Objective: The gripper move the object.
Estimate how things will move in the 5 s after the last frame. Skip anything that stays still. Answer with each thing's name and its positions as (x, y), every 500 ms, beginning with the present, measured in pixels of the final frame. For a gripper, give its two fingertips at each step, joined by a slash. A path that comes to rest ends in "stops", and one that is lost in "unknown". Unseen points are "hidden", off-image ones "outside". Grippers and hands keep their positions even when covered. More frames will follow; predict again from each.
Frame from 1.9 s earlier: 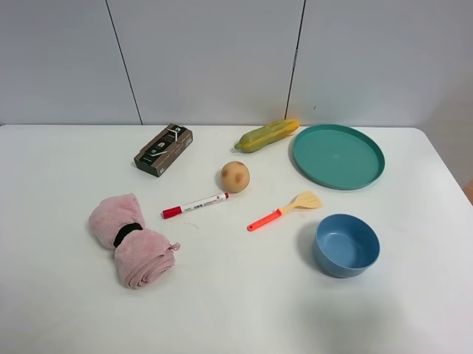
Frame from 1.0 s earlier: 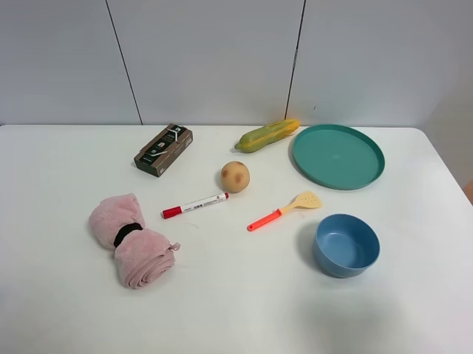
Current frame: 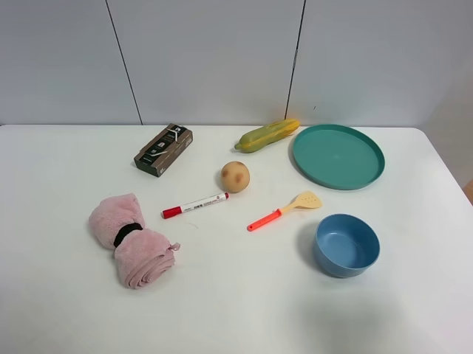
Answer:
tan spotted potato: (235, 177) (235, 177) (235, 177) (235, 177) (235, 177) (235, 177) (235, 177) (235, 177) (228, 174) (197, 156) (167, 137)
black robot gripper: outside outside outside (150, 111)/(138, 75) (233, 152)/(235, 128) (253, 177)/(257, 160) (255, 182)/(258, 168) (252, 185)/(255, 172) (243, 184)/(245, 172) (214, 162)/(213, 151) (185, 141)/(181, 129)

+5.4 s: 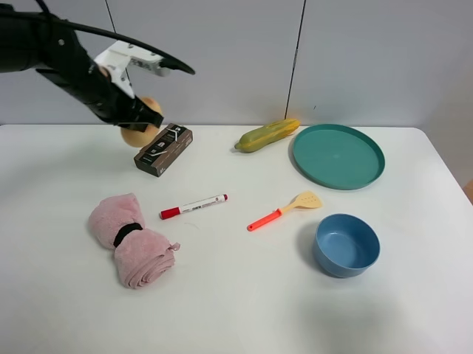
tan spotted potato: (142, 122) (118, 149) (93, 175) (100, 178) (102, 178) stops
black robot gripper: (162, 123)/(155, 112) (139, 148)/(131, 139) (116, 172)/(107, 165) (114, 179)/(111, 165) (114, 169)/(112, 153) outside outside outside outside outside outside

